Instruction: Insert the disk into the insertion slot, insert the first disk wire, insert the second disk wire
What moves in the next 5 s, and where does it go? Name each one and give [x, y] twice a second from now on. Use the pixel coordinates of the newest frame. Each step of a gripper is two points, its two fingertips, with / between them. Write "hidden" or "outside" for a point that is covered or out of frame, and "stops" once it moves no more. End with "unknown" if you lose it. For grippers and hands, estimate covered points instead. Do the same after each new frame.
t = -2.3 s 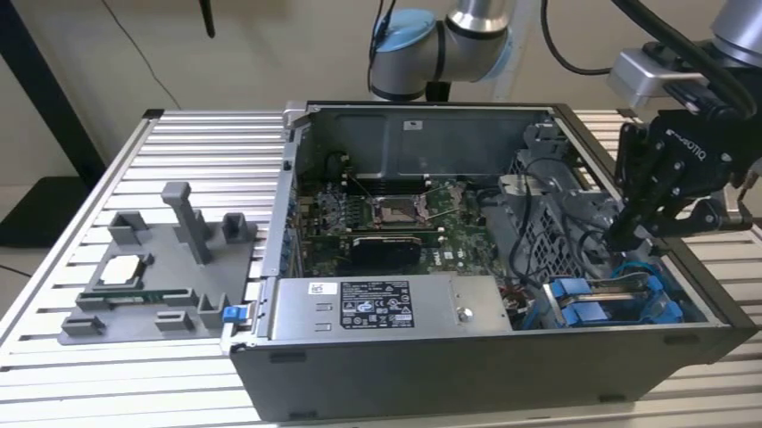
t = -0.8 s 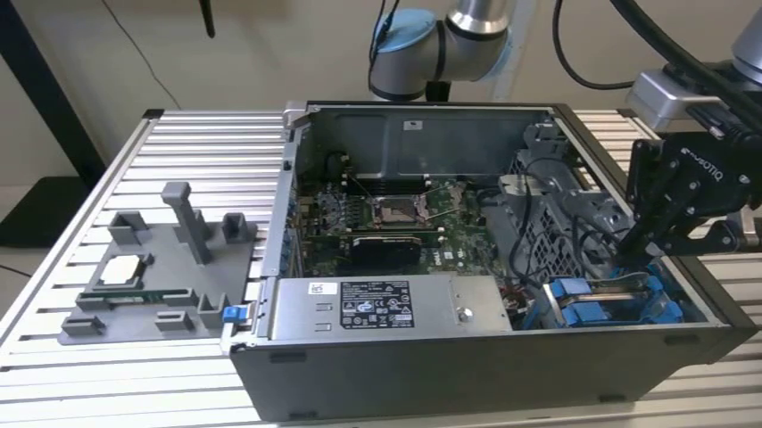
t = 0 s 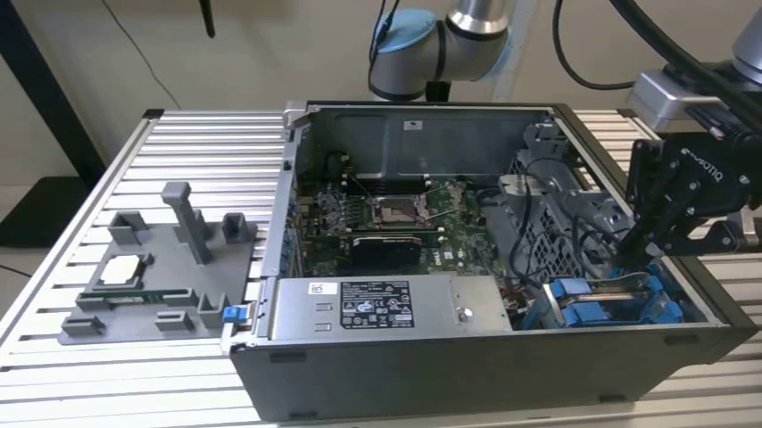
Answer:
gripper: [632, 259]/[632, 259] [635, 262]/[635, 262] [637, 267]/[637, 267] [633, 272]/[633, 272] [634, 275]/[634, 275] [632, 277]/[632, 277] [630, 277]/[630, 277] [633, 276]/[633, 276] [632, 278]/[632, 278] [631, 278]/[631, 278] [621, 262]/[643, 298]

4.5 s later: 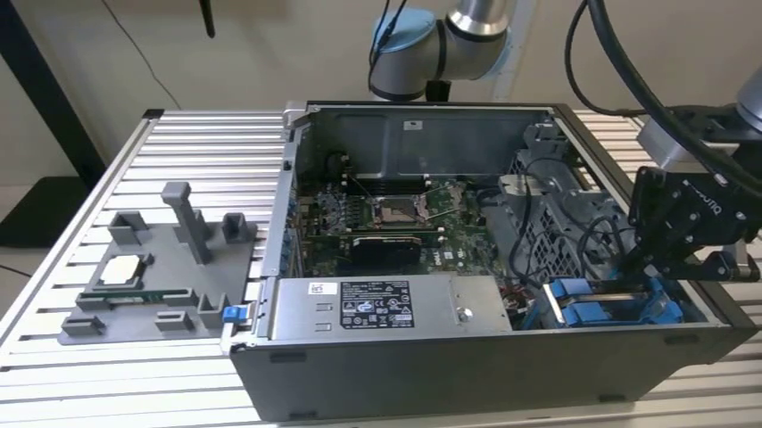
gripper: [631, 278]/[631, 278] [621, 262]/[643, 298] [616, 238]/[662, 311] [626, 223]/[676, 296] [638, 206]/[691, 280] [641, 201]/[696, 274] [645, 200]/[701, 274] [651, 206]/[706, 279] [653, 206]/[706, 279] [649, 205]/[699, 279] [645, 198]/[689, 272]

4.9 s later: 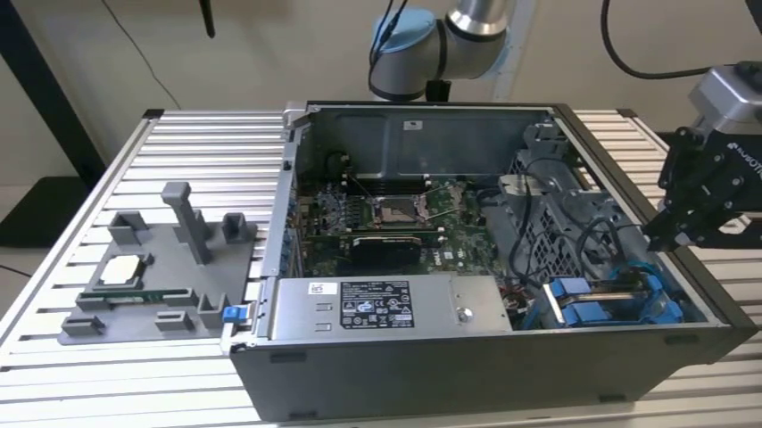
thin black disk cable: [607, 239] [604, 235] [600, 232] [596, 228] [592, 225] [588, 221] [585, 223] [583, 228] [581, 233] [579, 237] [577, 240]
gripper: [646, 200]/[691, 274] [642, 193]/[682, 268] [648, 232]/[648, 232] [644, 228]/[644, 228] [636, 221]/[636, 221] [629, 216]/[629, 216] [623, 217]/[623, 217] [620, 226]/[620, 226] [616, 234]/[616, 234] [609, 242]/[609, 242] [611, 253]/[611, 253]

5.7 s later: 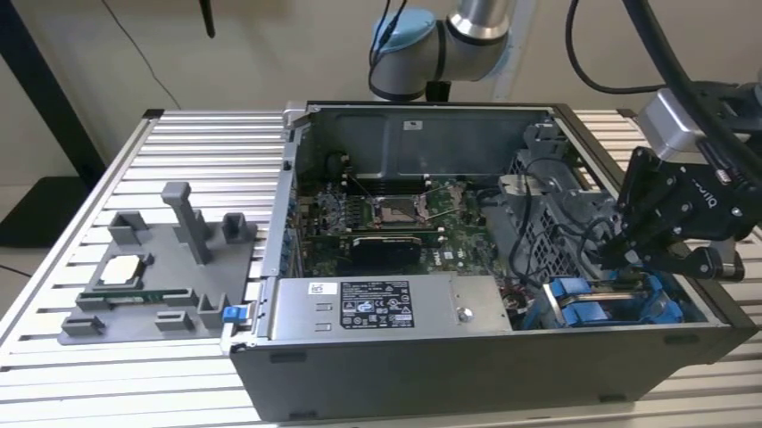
gripper: [611, 262]/[611, 262] [610, 264]/[610, 264] [609, 269]/[609, 269] [613, 272]/[613, 272] [612, 274]/[612, 274] [612, 274]/[612, 274] [612, 275]/[612, 275] [610, 280]/[610, 280] [602, 237]/[636, 316] [606, 228]/[642, 308] [615, 213]/[653, 295]

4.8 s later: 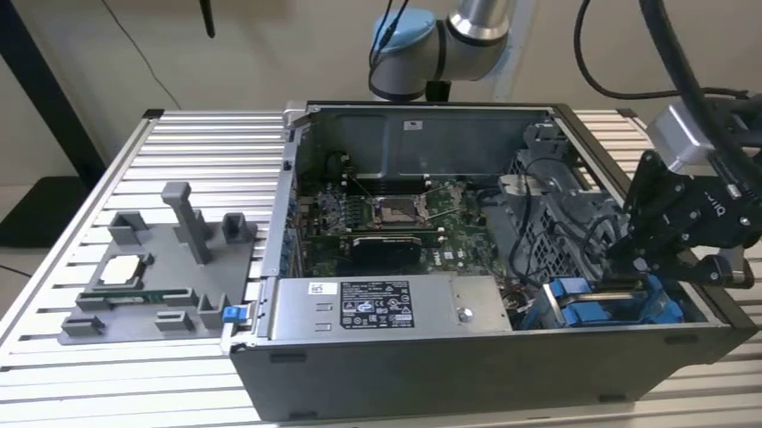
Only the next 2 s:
gripper: [611, 219]/[648, 301] [621, 203]/[661, 285] [625, 198]/[666, 280] stops

